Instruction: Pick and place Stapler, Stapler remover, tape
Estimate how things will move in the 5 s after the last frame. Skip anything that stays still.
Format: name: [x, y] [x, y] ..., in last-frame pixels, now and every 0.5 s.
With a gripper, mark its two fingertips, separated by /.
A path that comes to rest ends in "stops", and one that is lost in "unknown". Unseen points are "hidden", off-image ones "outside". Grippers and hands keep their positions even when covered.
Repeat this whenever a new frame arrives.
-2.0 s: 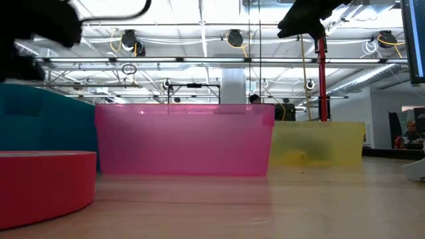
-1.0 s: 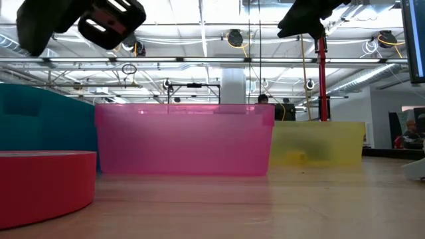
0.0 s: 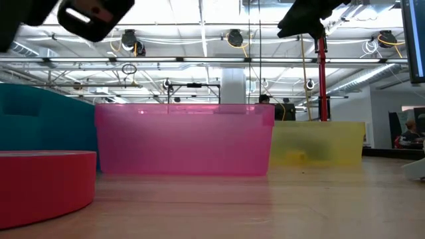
red tape roll: [35, 189] [35, 185] [35, 182] [40, 178] hidden [75, 16] hidden hidden hidden hidden hidden
robot's left gripper: outside [29, 69]/outside [5, 151]/outside outside outside [76, 31]/[73, 28] [35, 87]/[31, 86] [38, 117]/[35, 116] [45, 134]/[39, 131] [54, 134]/[42, 128] outside
robot's right gripper: [277, 29]/[278, 36] [277, 29]/[278, 36] [277, 29]/[278, 36] [277, 29]/[278, 36] [273, 18]/[273, 24] [304, 8]/[302, 16] [322, 31]/[319, 39] [324, 40]/[321, 49] [323, 35]/[320, 43] stops

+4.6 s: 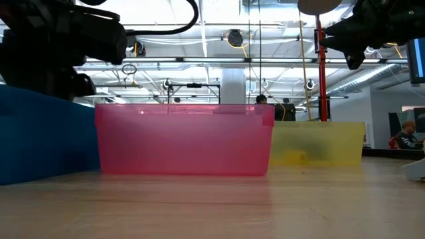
robot's left gripper: [54, 134]/[40, 127] outside outside outside outside outside outside outside outside outside outside

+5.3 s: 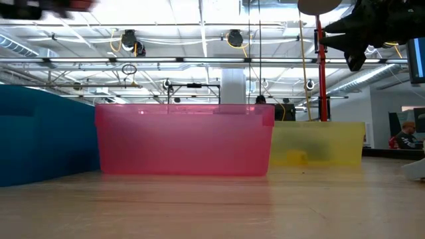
dark red staple remover: [76, 4] [182, 80] [181, 148] [184, 157] stops
robot's left gripper: [54, 15]/[54, 11] [186, 93]/[188, 90] [180, 137]/[183, 135] [178, 138]/[182, 134] [178, 78]/[181, 71] [125, 32]/[125, 24] [103, 68]/[102, 62] [96, 61]/[94, 55] [100, 75]/[98, 69] [95, 73]/[92, 68] [95, 73]/[92, 67]
robot's right gripper: [322, 32]/[319, 41] [322, 32]/[319, 42] [322, 33]/[320, 43] [323, 33]/[320, 43] [323, 30]/[320, 42] [325, 7]/[321, 20] [315, 18]/[312, 29] [292, 1]/[290, 11] outside/[304, 7] [369, 53]/[355, 60] [361, 54]/[345, 61]

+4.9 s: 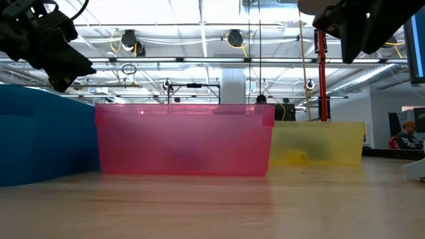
light grey stapler: [420, 169] [420, 169] [420, 169] [420, 169] [420, 169] [420, 169] [420, 166] [420, 158] [421, 150] [254, 15] [224, 96]
robot's left gripper: [95, 73]/[92, 67] [93, 77]/[90, 71] [92, 54]/[87, 48] [83, 41]/[77, 35] [92, 45]/[86, 39] [92, 45]/[86, 39] [92, 47]/[86, 40] [92, 48]/[86, 41] stops
robot's right gripper: [365, 59]/[350, 65] [354, 47]/[339, 55] [354, 45]/[345, 56] [395, 48]/[383, 70] outside/[423, 103] outside outside outside outside [262, 23]/[262, 27] [217, 91]/[218, 92]

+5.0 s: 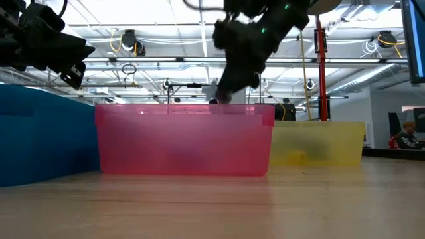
robot's right gripper: [217, 91]/[218, 92] [217, 130]/[218, 132] [208, 98]/[209, 105] [268, 51]/[268, 57] [331, 51]/[327, 58] [358, 17]/[350, 27] [361, 34]/[352, 44] [373, 28]/[362, 38] [340, 62]/[335, 70] [341, 61]/[336, 68] [342, 65]/[336, 71]

